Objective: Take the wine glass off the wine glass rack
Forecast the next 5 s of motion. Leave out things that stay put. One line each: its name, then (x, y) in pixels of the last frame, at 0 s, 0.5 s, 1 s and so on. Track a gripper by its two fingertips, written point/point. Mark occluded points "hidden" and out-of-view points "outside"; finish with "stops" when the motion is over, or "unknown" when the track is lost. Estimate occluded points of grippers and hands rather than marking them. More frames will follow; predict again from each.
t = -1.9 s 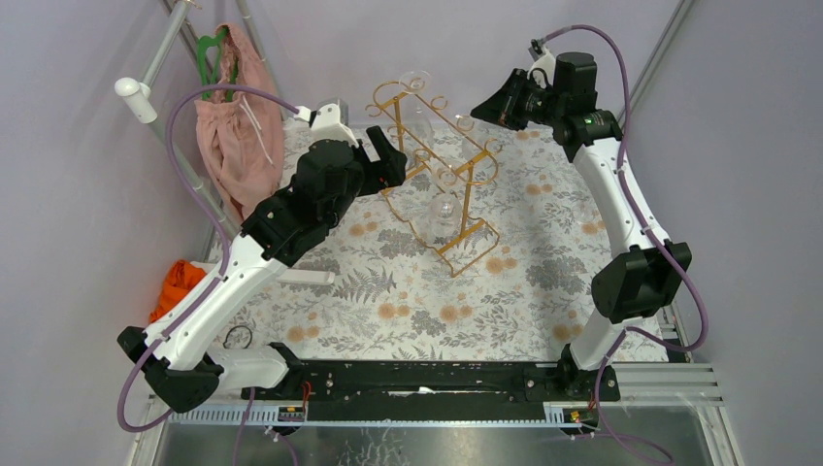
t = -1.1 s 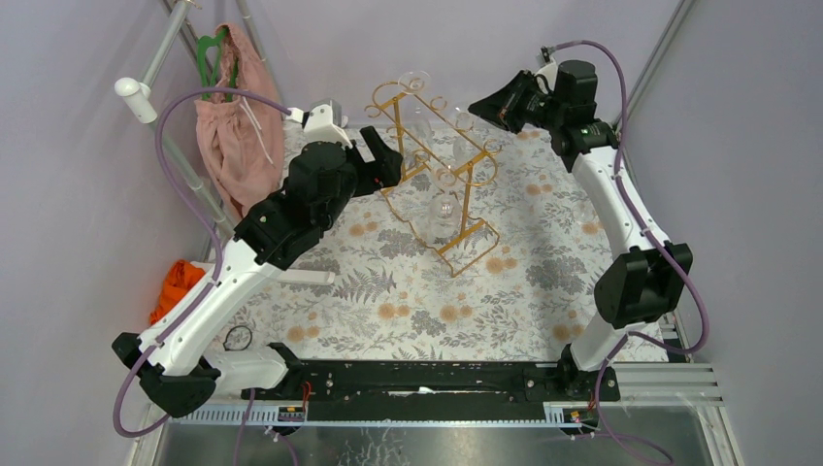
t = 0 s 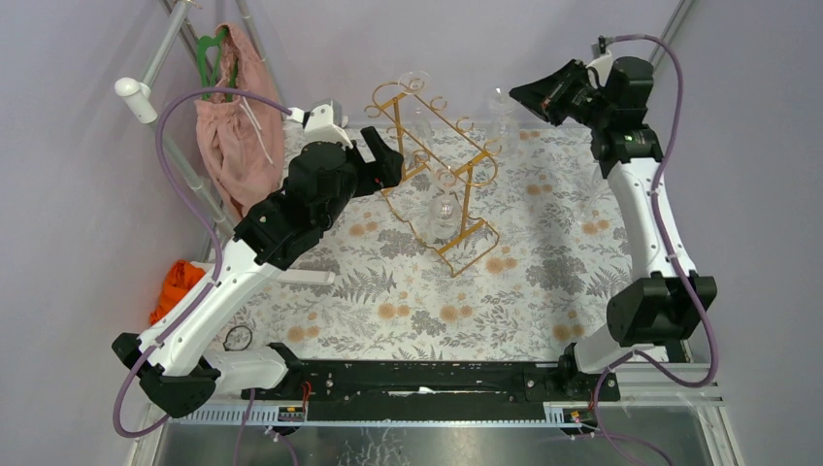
clear wine glass: (500, 121) (515, 120) (509, 138) (505, 154) (498, 158) (488, 162) (463, 172) (430, 181) (405, 188) (401, 188) (395, 184)
robot's left gripper: (364, 164)/(400, 155) (375, 165)/(409, 157) (379, 161)/(407, 160) (384, 147)/(392, 160) (405, 162)/(390, 184) (405, 166)/(387, 190) (406, 167)/(388, 192) (403, 173)/(383, 200) (379, 199)/(369, 214) (373, 203)/(369, 208) (373, 193)/(371, 198)
robot's right gripper: (512, 92)/(512, 93) (542, 97)/(543, 98) (545, 125)/(545, 125) (555, 145)/(555, 145) (556, 155)/(555, 154) (549, 158)/(548, 157) (517, 160)/(516, 160) (480, 159)/(479, 159) (470, 161)/(468, 161) (467, 161)/(465, 160) (473, 167)/(451, 161)

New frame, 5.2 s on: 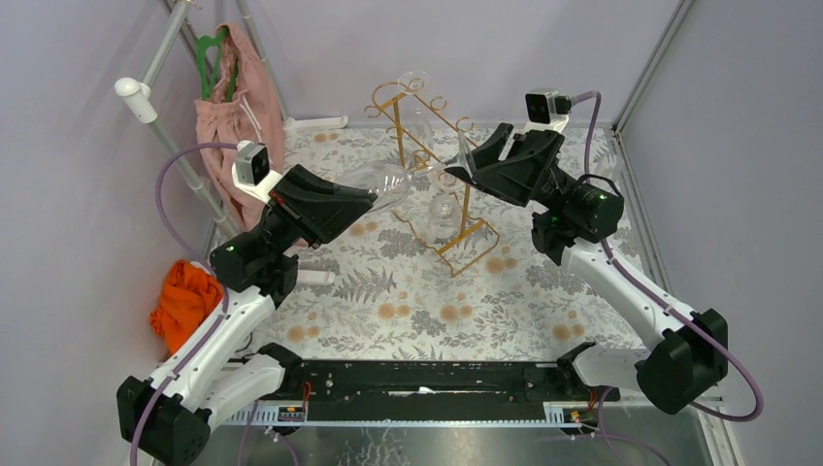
clear wine glass: (392, 182) (354, 165) (298, 108) (294, 110) (302, 124) (311, 134) (320, 148) (324, 168) (324, 182) (324, 192) (323, 196)
robot's left gripper: (373, 192)/(370, 196) (350, 185)/(349, 188) (297, 120)/(300, 120) (293, 106)/(298, 103) (303, 111)/(308, 109) (318, 119)/(323, 117) (318, 138)/(323, 136) (327, 155)/(331, 153) (327, 165)/(331, 164) (328, 176)/(332, 174) (327, 178)/(331, 177)
robot's right gripper: (474, 172)/(447, 163) (482, 190)/(452, 174) (477, 197)/(458, 180) (480, 201)/(470, 181) (489, 202)/(489, 180) (486, 198)/(492, 178) (487, 192)/(497, 175) (489, 193)/(500, 177) stops

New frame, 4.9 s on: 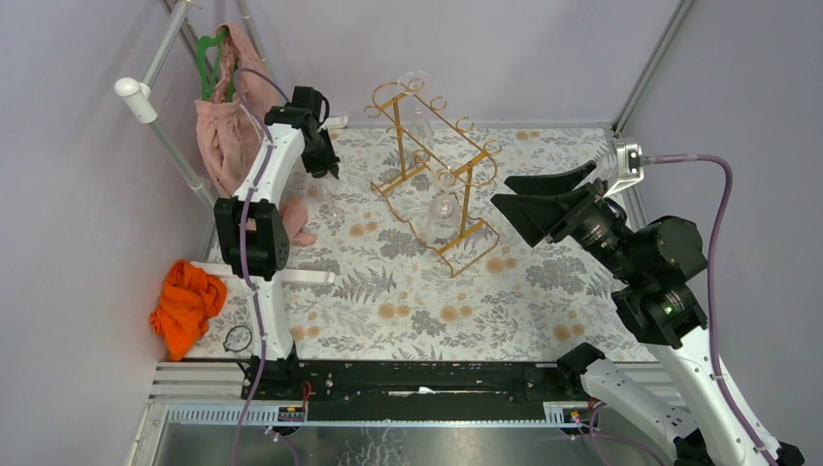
robot's left gripper: (328, 177)/(331, 175) (323, 182)/(333, 178) (316, 176)/(331, 169) (301, 137)/(319, 128) (343, 141)/(359, 132) (402, 175)/(416, 167) (424, 173)/(439, 166) (432, 176)/(446, 169) (438, 171)/(444, 168) (442, 169)/(443, 168) (446, 168)/(446, 168)
robot's right gripper: (493, 192)/(506, 176) (492, 193)/(506, 177) (487, 191)/(500, 177) (469, 185)/(485, 176) (461, 181)/(480, 178) (456, 177)/(477, 178) (476, 172)/(498, 175) (485, 173)/(508, 175) stops

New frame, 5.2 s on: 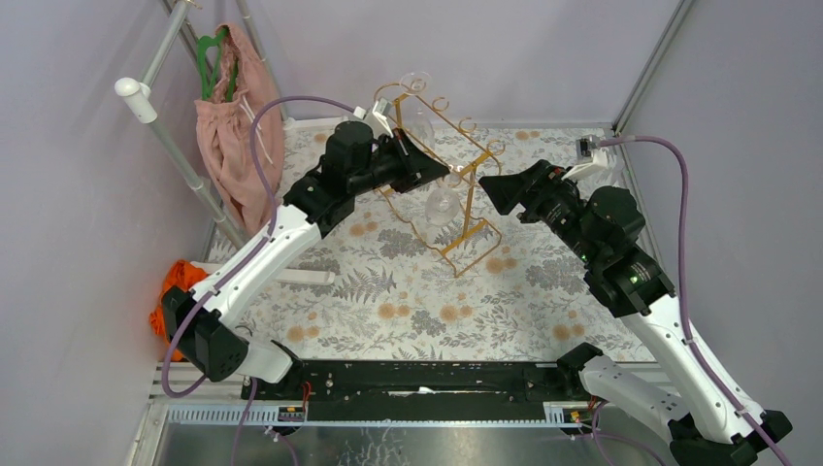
clear wine glass: (445, 200) (444, 203) (445, 203) (447, 201) (448, 198) (445, 193) (428, 187) (418, 190) (416, 185) (427, 186) (424, 186)
robot's left gripper: (448, 170)/(448, 170) (440, 172)/(440, 172) (443, 172)/(443, 172) (442, 168)/(442, 168) (444, 163)/(444, 163) (441, 158)/(441, 158) (423, 152)/(423, 152) (404, 164)/(404, 164) (387, 162)/(387, 162) (381, 161)/(381, 161) (368, 166)/(368, 166)
robot's right gripper: (482, 178)/(505, 181) (481, 180)/(503, 183) (480, 178)/(503, 182) (479, 178)/(501, 182) (479, 179)/(501, 182) (478, 179)/(501, 183) (478, 180)/(500, 184) (474, 183)/(495, 188) (473, 190)/(487, 193) (481, 196)/(487, 194) (489, 208)/(487, 196)

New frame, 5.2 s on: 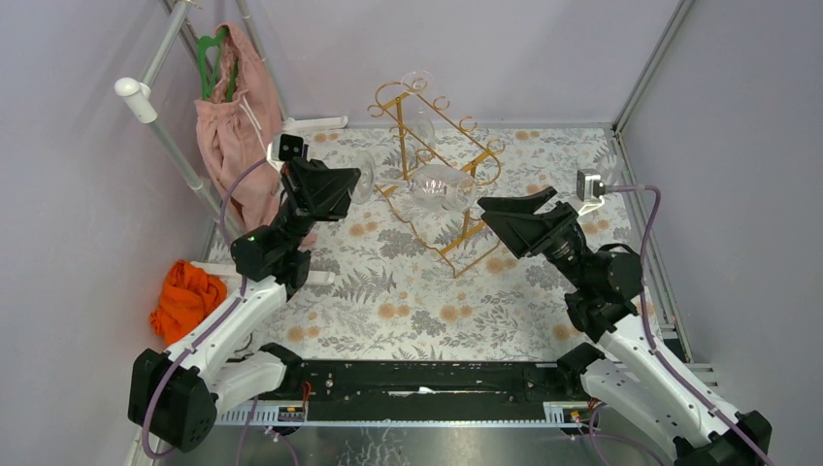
clear wine glass: (422, 185) (422, 186) (423, 186) (424, 187) (427, 188) (441, 193) (470, 187) (534, 167) (586, 166) (580, 172) (561, 174)
robot's left gripper: (356, 167)/(356, 167) (355, 168)/(355, 168) (357, 167)/(357, 167) (357, 170)/(357, 170) (361, 170)/(361, 170) (376, 170)/(358, 167) (390, 170)/(362, 164) (364, 139)/(366, 128) (372, 159)/(388, 147) (363, 152)/(383, 140) (358, 157)/(380, 146)
robot's right gripper: (485, 211)/(481, 198) (482, 215)/(475, 200) (470, 204)/(456, 193) (469, 198)/(453, 190) (465, 195)/(460, 193) (465, 194)/(462, 192) (495, 214)/(492, 210) (552, 188)/(552, 186) (588, 182)/(591, 182) (572, 173)/(576, 174) (536, 173)/(540, 174)

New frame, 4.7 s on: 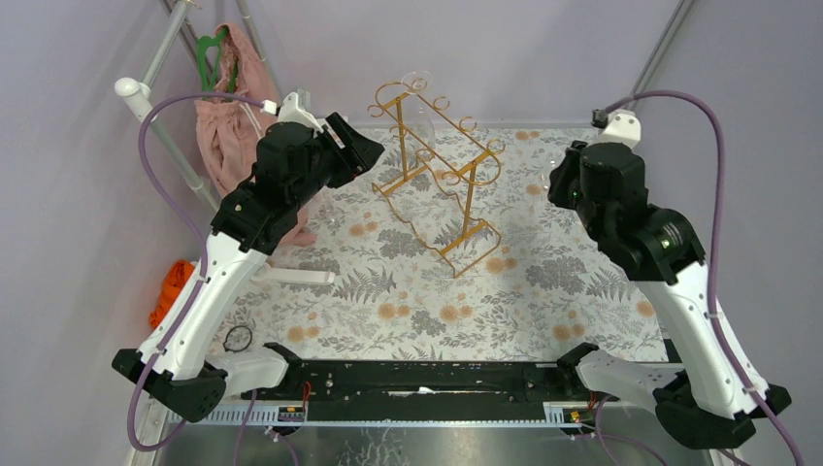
clear wine glass: (570, 176) (555, 173) (545, 166) (540, 172) (538, 189) (536, 195) stops
robot's left gripper: (361, 157)/(382, 146) (357, 158)/(379, 146) (356, 158)/(380, 148) (356, 159)/(381, 148) (362, 160)/(387, 149) (362, 161)/(388, 149) (367, 160)/(393, 149) (377, 132)/(403, 120) (390, 109)/(414, 94) (402, 91)/(421, 73) (402, 90)/(420, 72)
robot's right gripper: (554, 173)/(559, 174) (527, 173)/(532, 173) (532, 161)/(536, 162) (532, 165)/(536, 165) (527, 180)/(531, 180) (525, 186)/(529, 186) (520, 187)/(537, 190) (522, 181)/(542, 184) (531, 162)/(553, 167) (539, 146)/(561, 150) (515, 117)/(532, 121)

